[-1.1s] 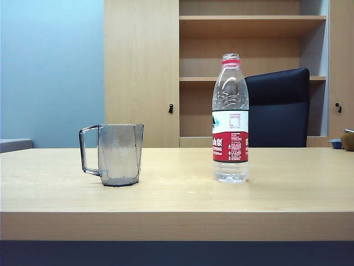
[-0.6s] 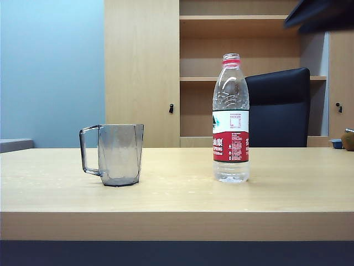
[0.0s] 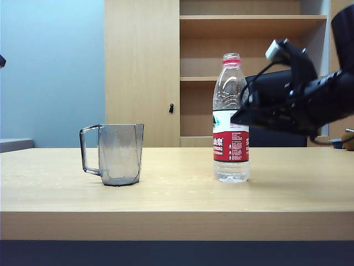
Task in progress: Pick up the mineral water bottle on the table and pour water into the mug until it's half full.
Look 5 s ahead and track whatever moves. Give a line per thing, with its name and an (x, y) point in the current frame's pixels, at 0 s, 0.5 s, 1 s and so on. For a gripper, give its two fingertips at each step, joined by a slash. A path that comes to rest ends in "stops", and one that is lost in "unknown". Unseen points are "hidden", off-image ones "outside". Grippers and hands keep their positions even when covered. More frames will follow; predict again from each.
clear water bottle with red label: (231, 122) (230, 122) (216, 108) (198, 96) (197, 112) (192, 101) (186, 99) (185, 104) (199, 97) (208, 112) (205, 121)
robot's left gripper: (2, 62)/(2, 62) (2, 62)/(2, 62) (2, 63)/(2, 63) outside outside outside outside outside outside outside outside
robot's right gripper: (233, 120)/(266, 127) (209, 137)/(242, 142) (214, 135)/(233, 137) (203, 124)/(210, 108) (210, 126)/(208, 108) (204, 115)/(199, 96) (203, 111)/(198, 92) (195, 122)/(201, 103) (194, 126)/(216, 121) (192, 129)/(214, 131) (184, 127)/(221, 131)

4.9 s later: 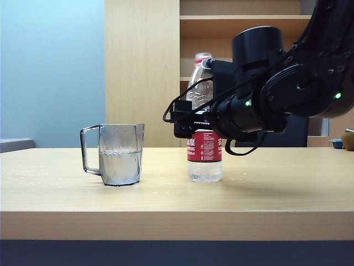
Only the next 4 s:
robot's right gripper: (182, 128)/(222, 132) (200, 121)/(242, 123) (201, 77)/(225, 83) outside outside (330, 16)/(331, 16) outside outside outside

